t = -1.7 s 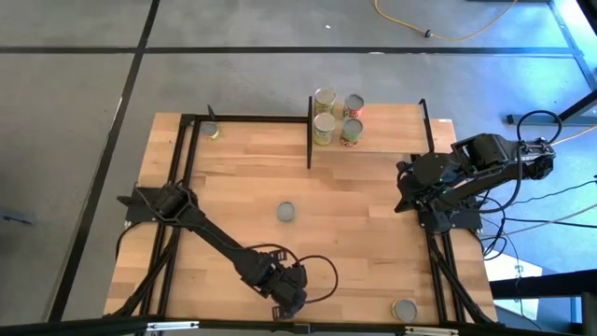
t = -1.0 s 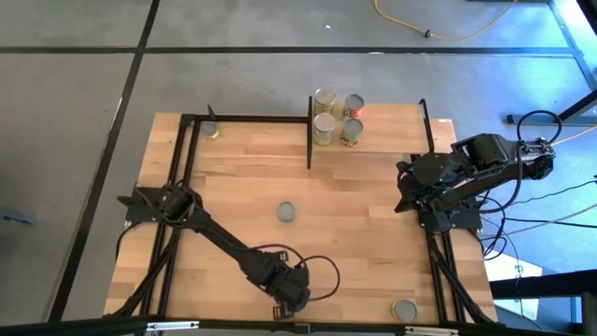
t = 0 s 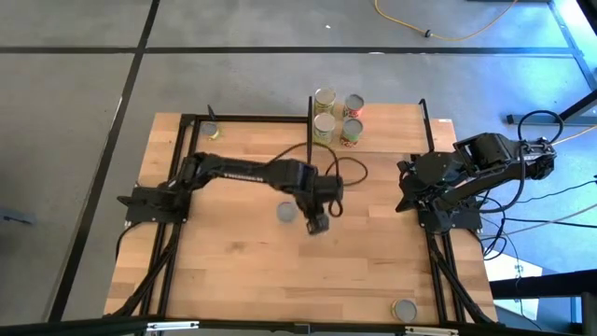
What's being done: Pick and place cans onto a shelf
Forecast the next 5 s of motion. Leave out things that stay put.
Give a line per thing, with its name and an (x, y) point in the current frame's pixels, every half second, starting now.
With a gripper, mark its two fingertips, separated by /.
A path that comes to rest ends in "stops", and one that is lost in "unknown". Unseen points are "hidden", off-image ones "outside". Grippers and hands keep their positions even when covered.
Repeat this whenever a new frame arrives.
red and white can: (315, 225) (320, 223) (324, 221) (325, 220) (325, 220) (325, 220) (325, 220) (325, 220) (325, 220) (325, 220) (339, 219)
robot's left gripper: (317, 214)/(317, 214) (323, 209)/(323, 209) (324, 206)/(325, 208) (325, 211)/(326, 213) (319, 193)/(319, 196) (297, 180)/(297, 183) (278, 183)/(279, 187) stops
robot's right gripper: (397, 212)/(397, 212) (397, 211)/(396, 211) (397, 211)/(396, 211) (397, 211)/(396, 211) (381, 212)/(381, 212) (351, 210)/(351, 210) (331, 213)/(330, 208) (321, 209)/(320, 204) (323, 212)/(322, 207) (323, 212)/(323, 211) (336, 212)/(336, 212)

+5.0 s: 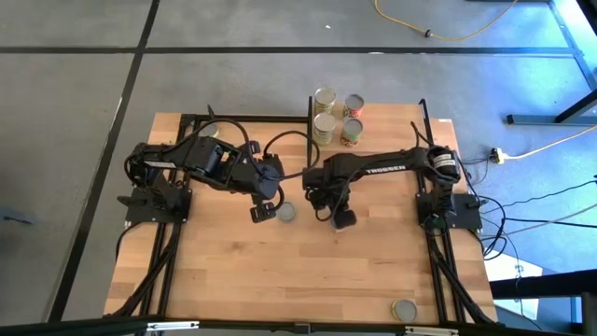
red and white can: (339, 219) (353, 203) (371, 174) (380, 138) (380, 129) (377, 126) (375, 124) (374, 122) (373, 121) (373, 119) (375, 116)
robot's left gripper: (274, 183)/(275, 186) (275, 182)/(275, 186) (270, 174)/(270, 177) (270, 154)/(271, 157) (269, 144)/(270, 148) (269, 144)/(270, 148) (269, 144)/(270, 148) (269, 144)/(270, 148) (269, 144)/(270, 148) (269, 142)/(270, 145) (268, 140)/(269, 143)
robot's right gripper: (336, 212)/(336, 212) (347, 200)/(347, 200) (374, 165)/(374, 165) (391, 130)/(392, 130) (385, 112)/(385, 112) (380, 113)/(380, 113) (378, 114)/(380, 111) (379, 122)/(380, 120) (374, 132)/(374, 132) (374, 127)/(374, 127) (374, 123)/(374, 123)

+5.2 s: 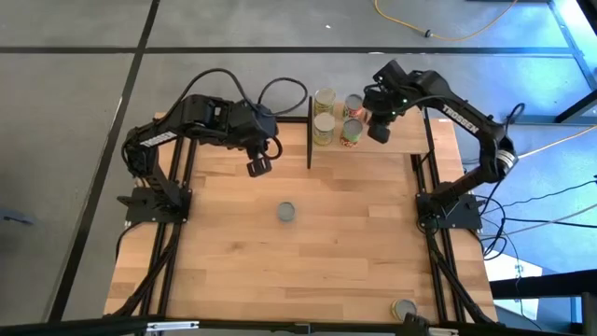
yellow label can: (403, 310) (403, 310) (403, 310) (403, 310) (403, 310) (403, 310) (403, 310) (403, 310) (403, 310) (396, 304) (392, 286)
robot's left gripper: (268, 141)/(269, 144) (290, 177)/(290, 180) (310, 193)/(309, 196) (311, 204)/(310, 208) (305, 208)/(304, 211) (299, 219)/(298, 222) (296, 231)/(294, 234) (295, 233)/(293, 236) (295, 233)/(294, 236) (291, 232)/(290, 236) (289, 234)/(287, 237)
robot's right gripper: (368, 124)/(368, 124) (378, 134)/(378, 134) (409, 179)/(409, 179) (432, 224)/(432, 224) (440, 261)/(439, 261) (416, 285)/(415, 283) (403, 299)/(400, 294) (402, 301)/(399, 297) (402, 302)/(400, 299) (395, 297)/(395, 296) (395, 276)/(395, 275)

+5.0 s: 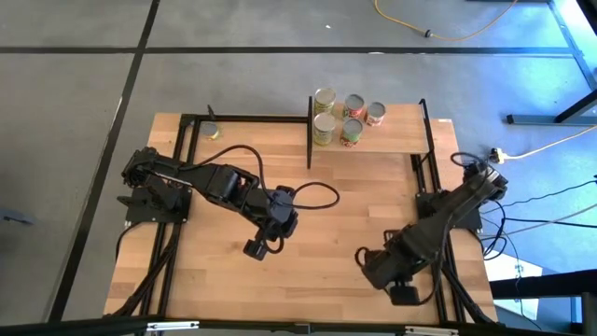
yellow label can: (392, 286) (381, 247) (373, 182) (378, 142) (377, 137) stops
robot's left gripper: (289, 234)/(287, 237) (288, 234)/(287, 237) (287, 233)/(285, 236) (290, 221)/(288, 224) (292, 211)/(291, 214) (292, 204)/(291, 207) (291, 203)/(290, 206) (285, 197)/(285, 200) (281, 189)/(281, 192) (285, 200)/(285, 203) (284, 197)/(285, 200)
robot's right gripper: (395, 276)/(395, 275) (386, 242)/(386, 241) (384, 173)/(384, 172) (389, 137)/(389, 136) (385, 125)/(385, 125) (379, 128)/(379, 128) (379, 129)/(381, 127) (379, 113)/(381, 110) (391, 102)/(393, 98) (400, 102)/(402, 98) (400, 102)/(402, 98)

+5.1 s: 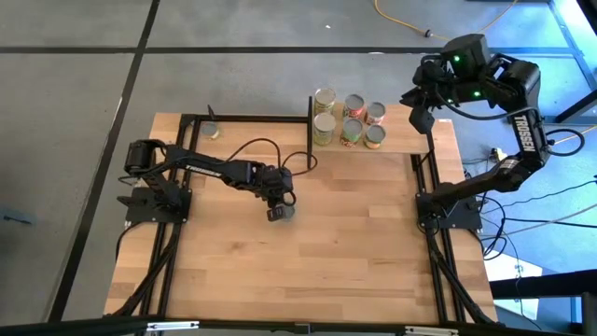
teal label can: (286, 212) (286, 212) (291, 212) (314, 208) (333, 217) (335, 224) (332, 230) stops
robot's left gripper: (284, 198)/(284, 200) (283, 202)/(283, 204) (288, 205)/(288, 205) (315, 196)/(315, 196) (332, 202)/(332, 202) (334, 219)/(334, 219) (334, 216)/(334, 219) (337, 183)/(338, 186) (307, 169)/(307, 173) (291, 181)/(291, 186) (288, 184)/(288, 188)
robot's right gripper: (400, 102)/(402, 98) (400, 102)/(402, 98) (400, 102)/(402, 98) (400, 102)/(402, 98) (397, 106)/(399, 102) (390, 119)/(392, 115) (390, 120)/(391, 116) (391, 156)/(389, 151) (371, 210)/(368, 205) (339, 219)/(338, 215) (333, 222)/(331, 218)

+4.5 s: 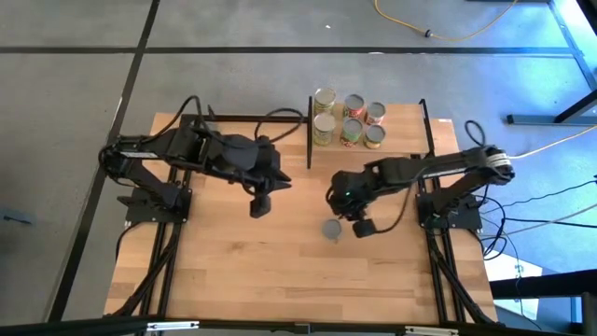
robot's right gripper: (339, 219)/(338, 215) (333, 222)/(331, 218) (329, 220)/(328, 216) (329, 220)/(328, 216) (327, 218)/(325, 214) (331, 224)/(329, 220) (327, 226)/(325, 223) stops

